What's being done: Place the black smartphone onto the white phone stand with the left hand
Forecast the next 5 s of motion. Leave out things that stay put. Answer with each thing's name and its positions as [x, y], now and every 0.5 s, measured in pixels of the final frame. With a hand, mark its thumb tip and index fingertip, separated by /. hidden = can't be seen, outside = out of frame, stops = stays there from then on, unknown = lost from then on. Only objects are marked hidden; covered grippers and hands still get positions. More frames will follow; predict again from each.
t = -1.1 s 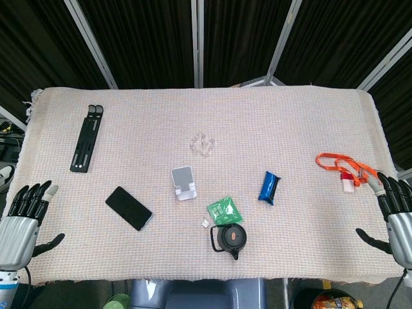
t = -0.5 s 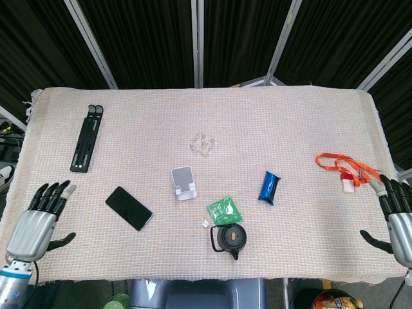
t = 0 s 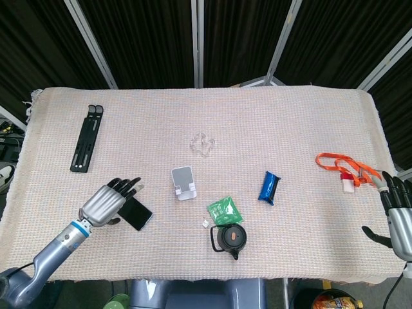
black smartphone: [129, 209] [129, 209] [129, 209] [129, 202] [134, 179] [159, 160] [174, 170] [178, 171] [180, 171] stops
left robot hand: [120, 220]/[143, 186] [118, 219]/[142, 192] [120, 220]/[142, 201] [120, 214]/[140, 196] [126, 188]/[149, 179] [147, 164]/[176, 169] [161, 172]/[188, 174] [165, 174]/[193, 176] [167, 173]/[196, 175] [170, 173]/[202, 176] [167, 167]/[211, 170]
right robot hand: [363, 227]/[373, 177] [363, 227]/[373, 176] [364, 227]/[374, 176] [364, 227]/[375, 177] [364, 226]/[378, 177] [371, 226]/[387, 175] [375, 226]/[393, 175] stops

